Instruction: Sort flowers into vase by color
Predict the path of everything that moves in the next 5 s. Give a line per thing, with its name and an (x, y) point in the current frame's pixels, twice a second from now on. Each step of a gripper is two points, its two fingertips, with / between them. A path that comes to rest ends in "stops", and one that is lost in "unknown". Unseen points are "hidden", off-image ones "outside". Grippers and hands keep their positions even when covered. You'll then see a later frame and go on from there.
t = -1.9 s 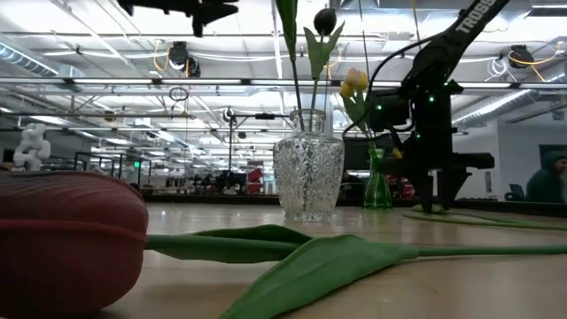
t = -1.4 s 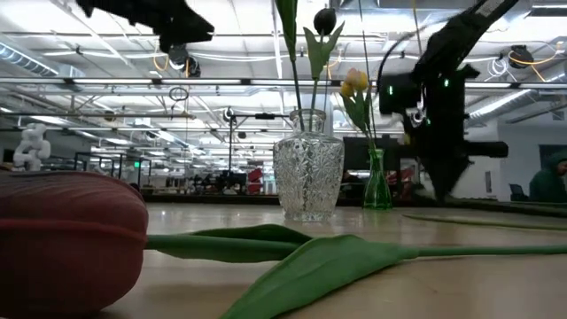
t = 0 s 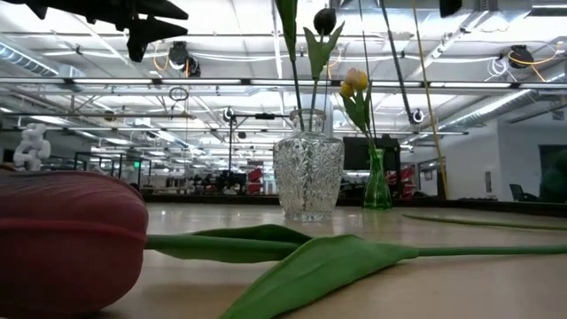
dark purple tulip: (388, 27) (330, 13) (317, 31) (316, 52) (314, 67) (313, 79) stops
robot's left gripper: (186, 31)/(186, 17) (186, 30)/(186, 15) (186, 30)/(186, 15) (186, 30)/(186, 16) (185, 37)/(184, 22) (185, 37)/(184, 22) (185, 37)/(184, 23) (185, 37)/(185, 23) (187, 47)/(187, 33) (184, 55)/(185, 41) (170, 56)/(168, 41)
robot's right gripper: outside outside outside outside (306, 18)/(306, 19) (303, 22)/(310, 32) (327, 27)/(333, 44) (377, 59)/(380, 77) (415, 81)/(410, 100) (409, 81)/(391, 103) (303, 63)/(292, 89)

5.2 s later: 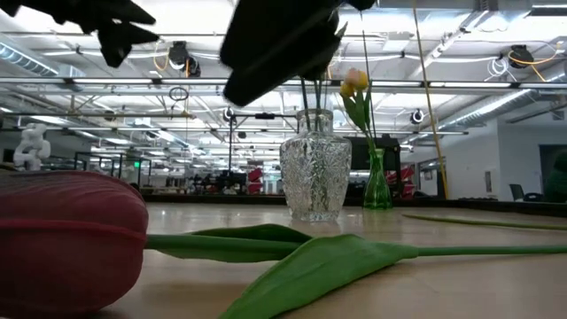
red tulip: (213, 248) (213, 249) (213, 250) (214, 252) (224, 256) (233, 260) (382, 136) (506, 16) (422, 32) (430, 23) (443, 25)
robot's left gripper: (159, 41)/(155, 26) (135, 21)/(125, 4) (146, 14)/outside (145, 15)/outside outside (90, 6)/outside (92, 23)/(61, 7) stops
robot's right gripper: (245, 55)/(242, 88) (238, 202)/(238, 203) (258, 289)/(253, 273) (235, 289)/(241, 282) (228, 288)/(231, 286) (220, 284)/(221, 283) (263, 100)/(263, 101) outside outside outside outside

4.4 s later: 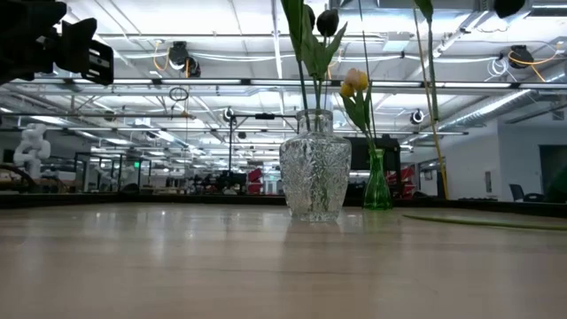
red tulip: (428, 22) (441, 25) (453, 27) (442, 27) (396, 23) (349, 19) (329, 25) (314, 33) (307, 51) (304, 62) (300, 62)
robot's right gripper: outside outside outside outside outside outside outside outside (298, 7)/(298, 9) (297, 13)/(299, 18) outside/(305, 14)

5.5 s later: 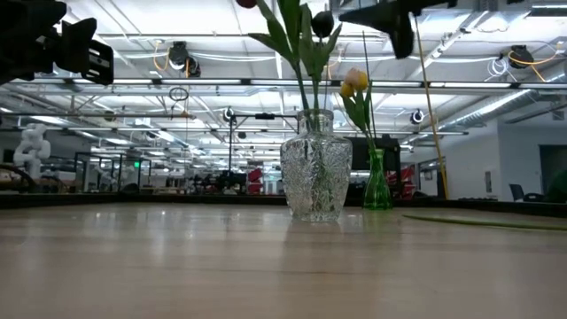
pale pink tulip: (518, 225) (518, 225) (518, 225) (518, 225) (518, 225) (518, 225) (518, 225) (518, 225) (518, 225) (518, 225) (517, 188)
robot's right gripper: outside/(338, 14) (440, 89)/(449, 97) outside outside outside outside/(538, 154) outside outside outside outside outside

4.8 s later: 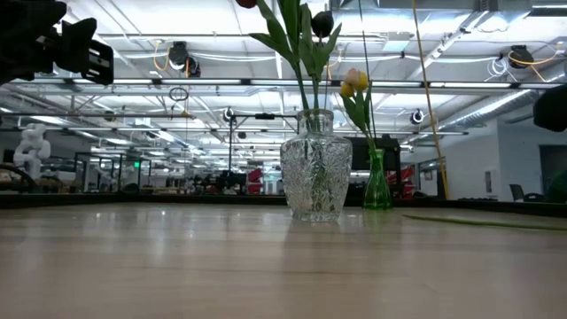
pale pink tulip: (518, 225) (514, 131) (493, 70) (445, 56) (399, 47) (383, 55) (378, 57) (375, 61) (374, 73) (371, 88) (368, 100)
robot's left gripper: (92, 24)/(61, 8) (92, 23)/(61, 8) (92, 24)/(61, 9) (92, 24)/(61, 9) (121, 42)/(101, 31) (146, 66)/(138, 58) (149, 81)/(144, 72) stops
robot's right gripper: outside outside outside outside (386, 18)/(386, 18) (373, 18)/(373, 18) (368, 26)/(368, 26) (375, 32)/(375, 32) (379, 39)/(379, 39) (368, 63)/(368, 63) (360, 92)/(360, 92)

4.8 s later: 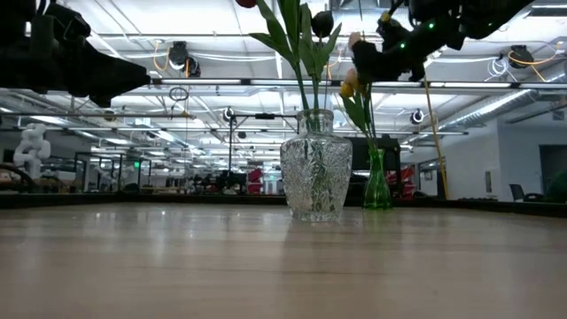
pale pink tulip: (368, 97) (368, 104) (369, 111) (374, 118) (377, 123) stops
robot's right gripper: (361, 80)/(361, 80) (362, 100)/(362, 100) (361, 101)/(365, 101) (370, 89)/(377, 89) (372, 97)/(380, 99) (382, 73)/(388, 78) (379, 69)/(377, 80) (409, 77)/(404, 90) (434, 92)/(427, 106) (443, 69)/(435, 82) (445, 86)/(437, 94)

